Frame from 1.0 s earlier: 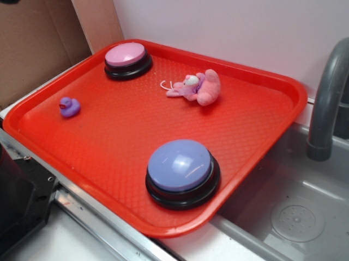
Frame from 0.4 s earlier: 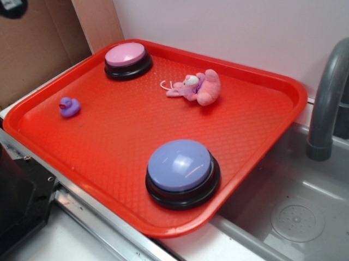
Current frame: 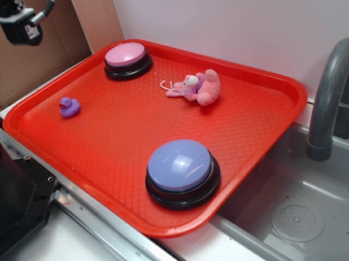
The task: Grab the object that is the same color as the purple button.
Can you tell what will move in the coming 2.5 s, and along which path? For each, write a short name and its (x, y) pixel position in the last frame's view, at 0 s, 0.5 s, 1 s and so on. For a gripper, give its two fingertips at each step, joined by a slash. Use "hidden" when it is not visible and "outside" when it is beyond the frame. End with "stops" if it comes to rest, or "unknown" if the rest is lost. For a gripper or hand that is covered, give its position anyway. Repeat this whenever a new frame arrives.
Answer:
purple rubber duck: (70, 107) (70, 107) (70, 107) (68, 108) (59, 102) (50, 81)
robot's right gripper: outside/(31, 47) (14, 73)/(51, 75) (39, 89)/(74, 94) (46, 100)/(78, 107) (60, 111)/(83, 115) (54, 94)/(75, 99)

